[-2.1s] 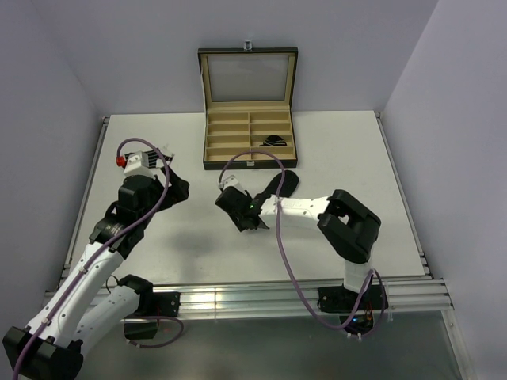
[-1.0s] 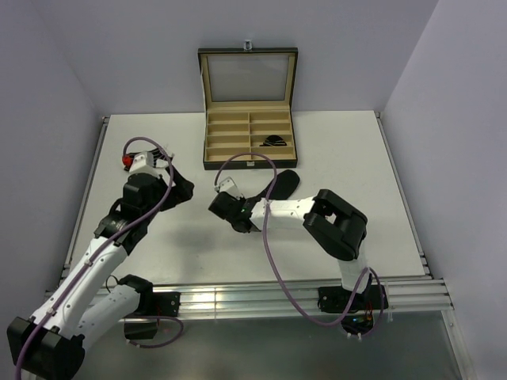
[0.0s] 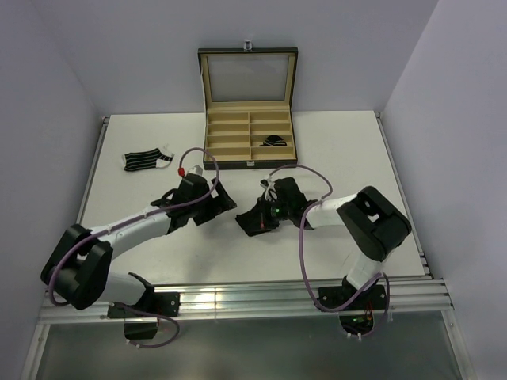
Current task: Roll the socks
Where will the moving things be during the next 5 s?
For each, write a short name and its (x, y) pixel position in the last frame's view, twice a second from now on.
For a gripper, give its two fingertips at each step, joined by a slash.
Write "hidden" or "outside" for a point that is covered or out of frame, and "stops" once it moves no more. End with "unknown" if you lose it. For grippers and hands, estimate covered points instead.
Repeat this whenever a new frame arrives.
robot's left gripper: (215, 216)/(235, 205) (226, 221)/(245, 211) (232, 216)/(245, 208) (238, 214)/(238, 214) (234, 218)/(234, 218) (223, 217)/(240, 209) (227, 220)/(231, 219) (233, 224)/(236, 223) (236, 223)/(239, 221) (239, 221)/(242, 219) (239, 218)/(241, 217)
robot's right gripper: (247, 228)/(247, 228) (246, 224)/(246, 224) (247, 225)/(247, 225) (248, 226)/(248, 226) (250, 227)/(250, 227) (253, 228)/(253, 228) (253, 228)/(253, 228) (253, 228)/(253, 228) (253, 228)/(253, 228) (253, 228)/(253, 228) (258, 224)/(261, 226)

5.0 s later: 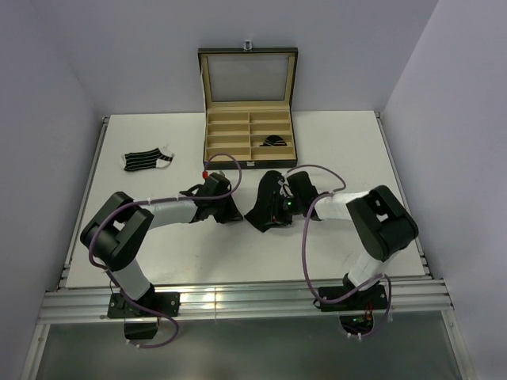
black sock: (266, 202) (267, 201) (268, 201) (267, 201) (265, 202) (257, 207) (256, 206) (257, 205) (258, 204) (259, 202) (258, 199)
robot's left gripper: (239, 218)/(241, 217) (238, 218)/(241, 216) (232, 217)/(236, 215) (225, 217)/(228, 215) (221, 219)/(225, 217) (216, 219)/(221, 216) (223, 223)/(228, 221) (229, 221)/(234, 219) (233, 219)/(237, 218) (236, 217)/(239, 216) (238, 215)/(241, 214)
robot's right gripper: (259, 224)/(263, 225) (264, 220)/(273, 219) (257, 222)/(267, 216) (249, 228)/(258, 220) (254, 224)/(254, 224) (242, 229)/(242, 229) (241, 226)/(241, 226) (241, 225)/(241, 225) (241, 225)/(241, 225) (240, 221)/(247, 222) (251, 214)/(260, 213)

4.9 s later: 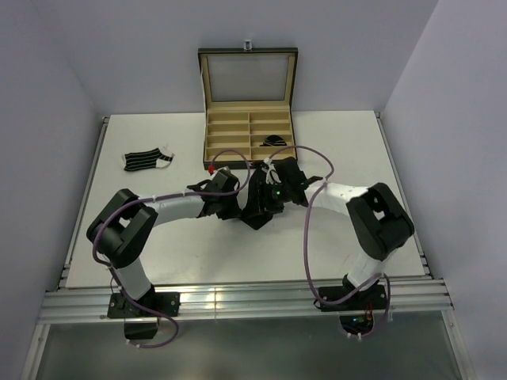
black sock: (258, 199) (258, 199) (258, 199) (258, 199) (258, 199) (257, 200) (255, 202) (251, 210) stops
robot's left gripper: (237, 216)/(241, 215) (238, 215)/(241, 214) (238, 215)/(241, 214) (238, 215)/(241, 214) (238, 215)/(241, 215) (236, 214)/(239, 213) (224, 218)/(237, 213) (215, 222)/(234, 213) (219, 227)/(235, 220) (228, 223)/(236, 219) (236, 219)/(236, 219)
robot's right gripper: (247, 215)/(258, 215) (253, 223)/(254, 222) (257, 222)/(257, 222) (250, 222)/(255, 218) (250, 226)/(255, 222) (251, 224)/(256, 221) (249, 224)/(249, 224) (243, 234)/(243, 234) (245, 232)/(245, 232) stops

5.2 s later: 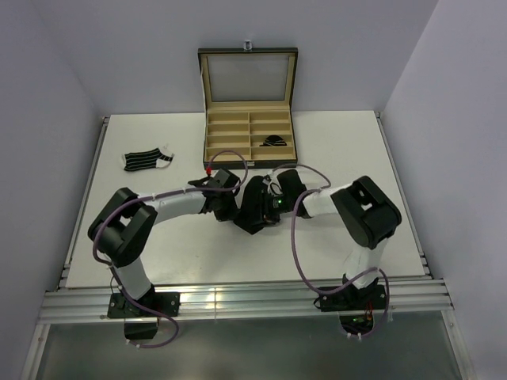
robot's left gripper: (236, 218)/(236, 218) (240, 216)/(240, 216) (240, 215)/(240, 215) (240, 215)/(240, 215) (239, 214)/(239, 214) (220, 211)/(232, 206) (217, 212)/(234, 201) (224, 223)/(237, 214) (227, 221)/(238, 213) (232, 215)/(242, 209) (237, 213)/(238, 213)

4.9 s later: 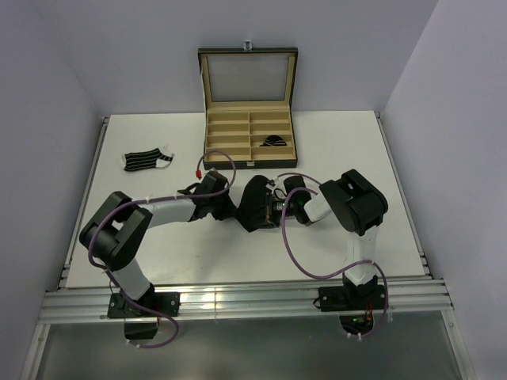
robot's left gripper: (236, 214)/(238, 212) (236, 211)/(236, 211) (235, 212)/(235, 212) (235, 212)/(235, 212) (235, 212)/(235, 212) (218, 213)/(237, 207) (213, 216)/(230, 207) (221, 221)/(236, 213) (233, 215)/(236, 214) (236, 213)/(236, 213) (236, 212)/(236, 212)
robot's right gripper: (247, 225)/(247, 225) (250, 219)/(257, 220) (242, 227)/(252, 220) (235, 228)/(244, 219) (241, 226)/(242, 224) (240, 225)/(240, 225) (242, 225)/(242, 225) (243, 225)/(243, 225) (243, 224)/(243, 224) (242, 216)/(251, 213) (237, 232)/(248, 222)

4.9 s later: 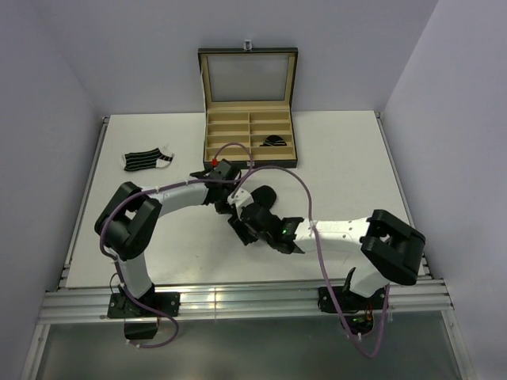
robot's left gripper: (236, 212)/(236, 212) (236, 212)/(236, 212) (236, 212)/(236, 212) (232, 213)/(237, 212) (210, 212)/(229, 202) (218, 225)/(234, 215) (223, 226)/(234, 219) (232, 221)/(234, 219) (233, 218)/(233, 218) stops
robot's right gripper: (238, 231)/(249, 221) (231, 231)/(241, 220) (239, 230)/(244, 224) (243, 227)/(243, 227) (239, 231)/(239, 231) (243, 232)/(243, 232) (244, 233)/(244, 233) (243, 233)/(243, 233) (243, 225)/(253, 223) (234, 230)/(246, 221) (235, 233)/(245, 224)

